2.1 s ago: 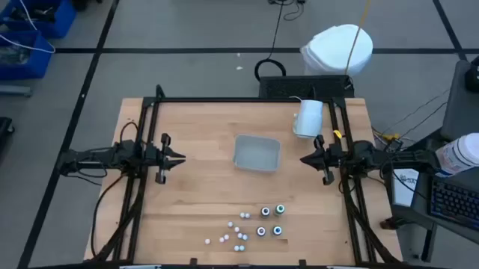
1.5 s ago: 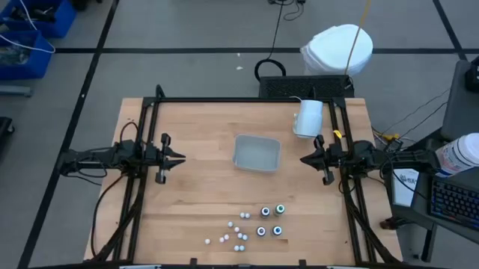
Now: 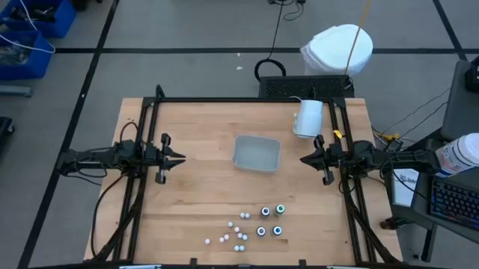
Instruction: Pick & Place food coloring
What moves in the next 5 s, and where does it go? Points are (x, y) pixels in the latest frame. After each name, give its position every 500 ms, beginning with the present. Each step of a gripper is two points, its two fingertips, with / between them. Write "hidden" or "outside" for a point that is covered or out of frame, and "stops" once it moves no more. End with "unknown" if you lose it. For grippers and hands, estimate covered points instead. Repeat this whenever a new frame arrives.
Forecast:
robot's right gripper: (298, 162)/(298, 162) (298, 162)/(298, 162) (298, 162)/(298, 162) (299, 161)/(299, 161) (298, 162)/(298, 162) (296, 150)/(296, 150) (290, 155)/(290, 155) (290, 182)/(291, 178) (290, 203)/(289, 189) (286, 210)/(284, 196) (282, 211)/(280, 197)

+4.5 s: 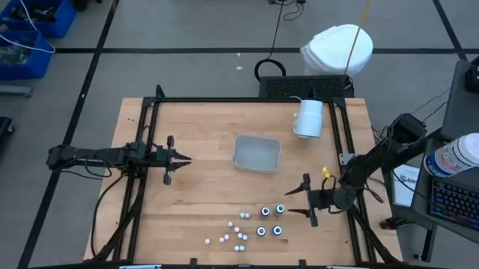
green food coloring bottle: (279, 210) (279, 210) (279, 210) (279, 210) (279, 210) (279, 210) (279, 210) (279, 209) (277, 202) (266, 175) (242, 151)
robot's right gripper: (286, 210)/(284, 196) (282, 211)/(280, 197) (280, 212)/(279, 199) (280, 216)/(278, 202) (279, 217)/(277, 204) (279, 216)/(277, 202) (278, 216)/(276, 203) (277, 212)/(276, 206) (278, 207)/(277, 200) (267, 173)/(268, 167) (239, 149)/(240, 142)

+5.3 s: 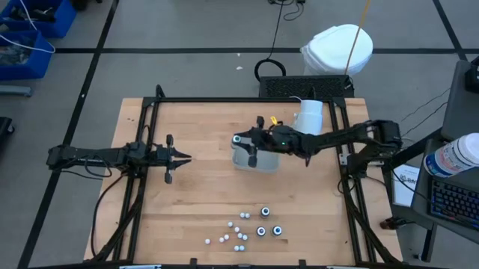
robot's right gripper: (233, 140)/(235, 134) (233, 138)/(234, 133) (236, 135)/(237, 130) (240, 139)/(241, 134) (239, 140)/(241, 136) (238, 143)/(240, 138) (238, 143)/(240, 139) (237, 144)/(240, 137) (237, 143)/(240, 134) (253, 171)/(252, 158) (267, 194)/(264, 182)

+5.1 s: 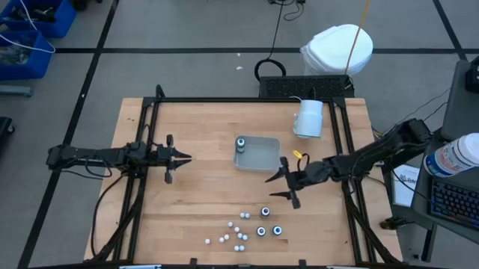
dark food coloring bottle: (265, 212) (265, 212) (265, 214) (264, 215) (264, 216) (264, 216) (264, 214) (263, 208) (250, 177) (245, 166) (241, 155)
robot's right gripper: (268, 194)/(265, 182) (267, 204)/(264, 193) (264, 212)/(259, 201) (265, 214)/(259, 198) (266, 220)/(260, 205) (264, 223)/(258, 208) (262, 219)/(258, 209) (261, 211)/(259, 205) (248, 177)/(247, 170) (236, 153)/(236, 147) (235, 151)/(236, 145)

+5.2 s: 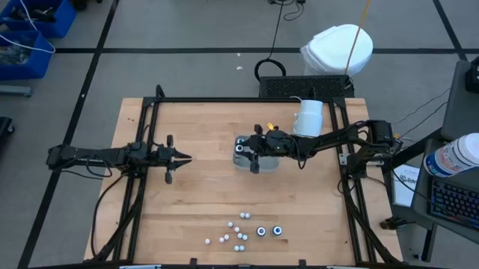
robot's right gripper: (235, 151)/(236, 145) (235, 153)/(236, 147) (234, 155)/(235, 149) (235, 155)/(236, 150) (236, 155)/(236, 150) (235, 155)/(236, 150) (235, 155)/(236, 149) (233, 155)/(234, 150) (232, 156)/(234, 148) (236, 156)/(237, 145) (248, 174)/(247, 163)

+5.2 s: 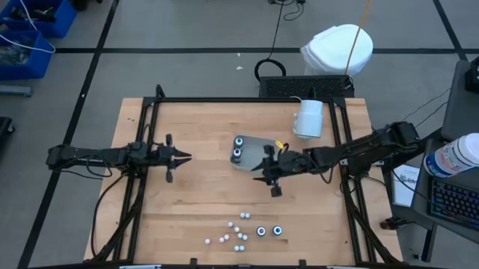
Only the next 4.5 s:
robot's left gripper: (193, 155)/(193, 158) (197, 153)/(197, 153) (203, 147)/(203, 147) (212, 147)/(213, 147) (223, 151)/(223, 151) stops
robot's right gripper: (252, 178)/(251, 171) (257, 176)/(257, 176) (258, 181)/(258, 181) (260, 186)/(260, 186) (265, 176)/(265, 176) (268, 170)/(268, 170) (267, 172)/(267, 172) (282, 175)/(282, 175) (294, 157)/(294, 157) (288, 151)/(288, 151)

